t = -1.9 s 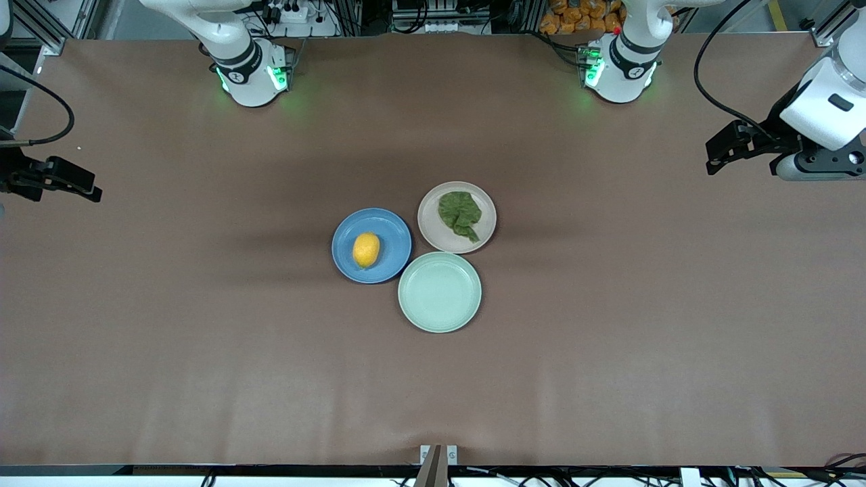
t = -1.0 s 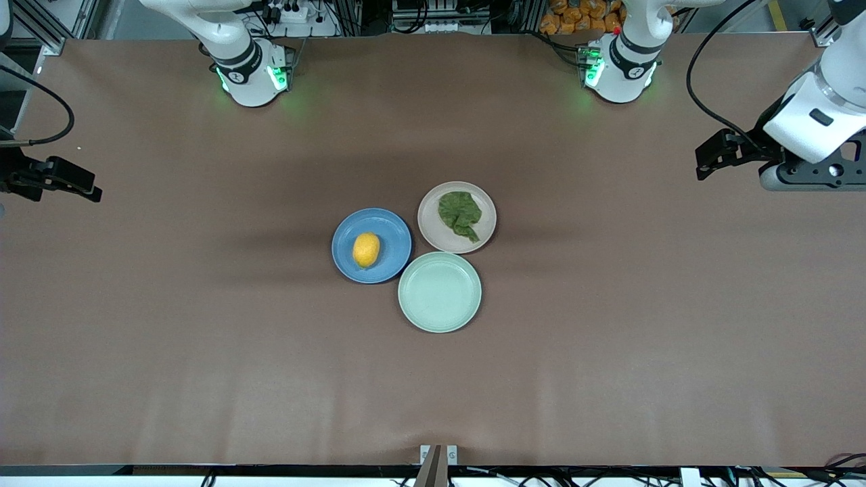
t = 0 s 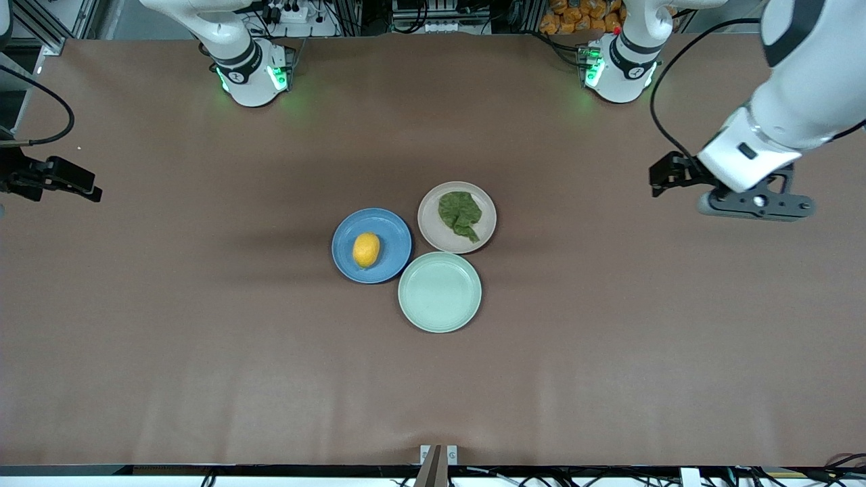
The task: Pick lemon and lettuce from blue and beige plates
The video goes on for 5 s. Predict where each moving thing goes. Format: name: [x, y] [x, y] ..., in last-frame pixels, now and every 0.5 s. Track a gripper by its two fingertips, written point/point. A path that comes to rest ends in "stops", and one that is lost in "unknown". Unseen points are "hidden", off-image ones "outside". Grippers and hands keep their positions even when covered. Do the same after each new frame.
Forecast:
robot's left gripper: [656, 193]/[710, 197] [615, 203]/[666, 211] [531, 213]/[577, 218] [481, 216]/[522, 216] [459, 216]/[497, 215] [449, 213]/[485, 212] [444, 214]/[479, 214] [444, 215]/[477, 215] [443, 215]/[476, 215] [443, 216]/[476, 216] [446, 219]/[459, 218]
robot's right gripper: [44, 196]/[99, 197] [44, 196]/[99, 197] [48, 191]/[102, 192] [50, 191]/[104, 191] [86, 199]/[139, 198] [164, 216]/[214, 221] [222, 232]/[268, 239] [277, 236]/[318, 245] [314, 244]/[352, 252] [335, 243]/[371, 251] [340, 243]/[375, 250]

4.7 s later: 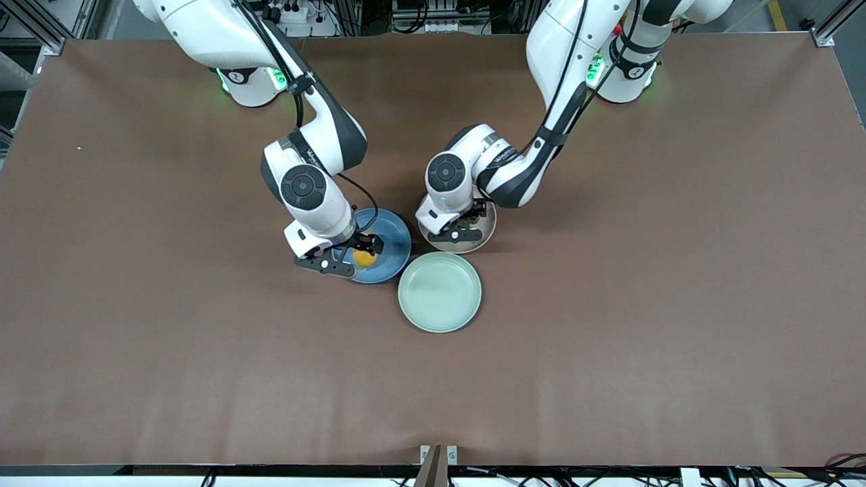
yellow lemon: [367, 250] [367, 250] [367, 250] [367, 250] [366, 251] [351, 256] [330, 263] [306, 270] [260, 275] [210, 276] [204, 272]
green lettuce leaf: [460, 214] [456, 216] [453, 217] [459, 220] hidden hidden hidden [609, 287] stops
robot's left gripper: [443, 217]/[473, 216] [450, 221]/[456, 220] [449, 219]/[451, 219] [457, 217]/[459, 216] [496, 240]/[498, 240] [540, 256]/[542, 256] [592, 274]/[594, 274] [609, 281]/[622, 281] [598, 275]/[638, 275] [611, 250]/[650, 248] [615, 232]/[656, 228]
robot's right gripper: [336, 244]/[371, 251] [343, 241]/[377, 248] [350, 240]/[383, 248] [353, 242]/[385, 250] [356, 244]/[384, 251] [360, 247]/[379, 252] [344, 250]/[363, 256] [302, 260]/[324, 263] [258, 267]/[280, 267] [205, 269]/[228, 266] [179, 268]/[201, 264]

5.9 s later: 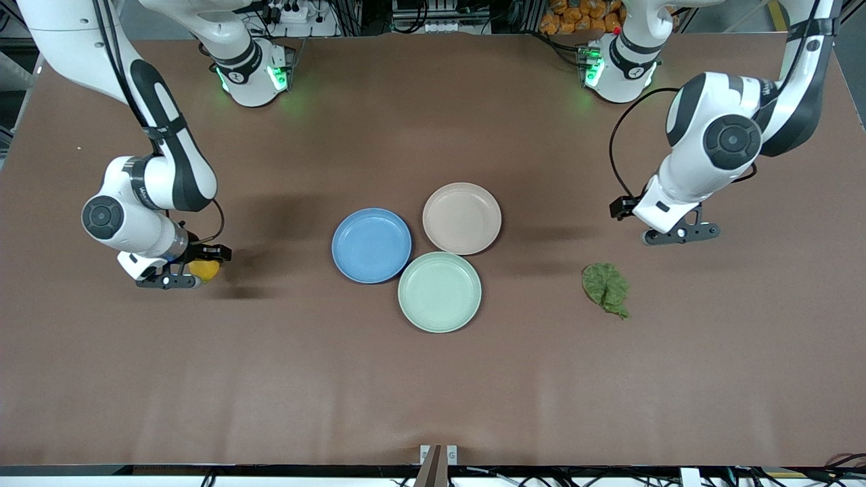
yellow lemon: [203, 265] [210, 266] [214, 266] [218, 266] stops
robot's left gripper: [620, 217]/[662, 212] [639, 220]/[686, 218] [663, 220]/[715, 219] [684, 200]/[740, 201] [688, 181]/[746, 182] [691, 175]/[749, 177] [692, 174]/[751, 177] [699, 169]/[759, 171] [710, 170]/[769, 170] [714, 171]/[773, 171] [725, 172]/[785, 171]
robot's right gripper: [202, 259]/[222, 259] [207, 261]/[227, 261] [211, 262]/[231, 262] [212, 263]/[233, 263] [205, 264]/[239, 264] [202, 264]/[236, 266] [191, 270]/[226, 272] [178, 268]/[216, 269] [149, 255]/[191, 254] [116, 237]/[162, 236] [88, 213]/[138, 211]

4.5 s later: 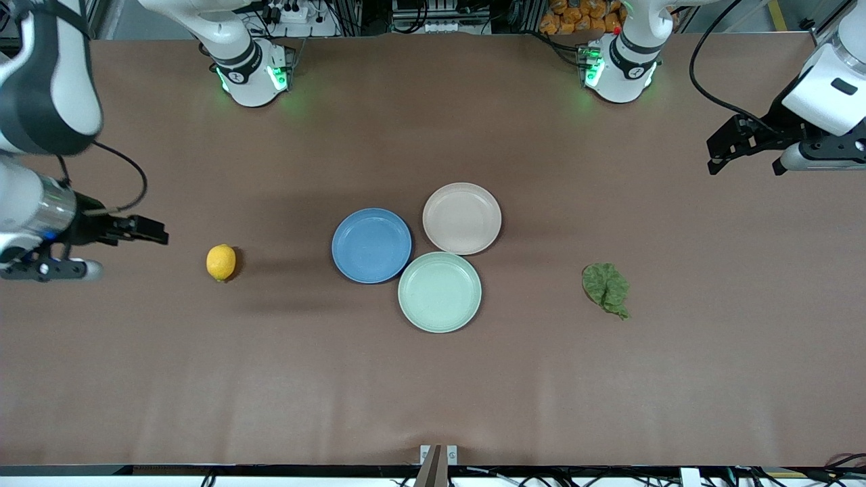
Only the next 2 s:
robot's left gripper: [713, 171]/[772, 171] [724, 173]/[783, 171] [745, 176]/[805, 172] [748, 179]/[808, 174] [730, 176]/[790, 174]
robot's right gripper: [120, 241]/[165, 239] [89, 215]/[139, 213] [76, 198]/[128, 195] [73, 196]/[126, 193] [72, 184]/[124, 182]

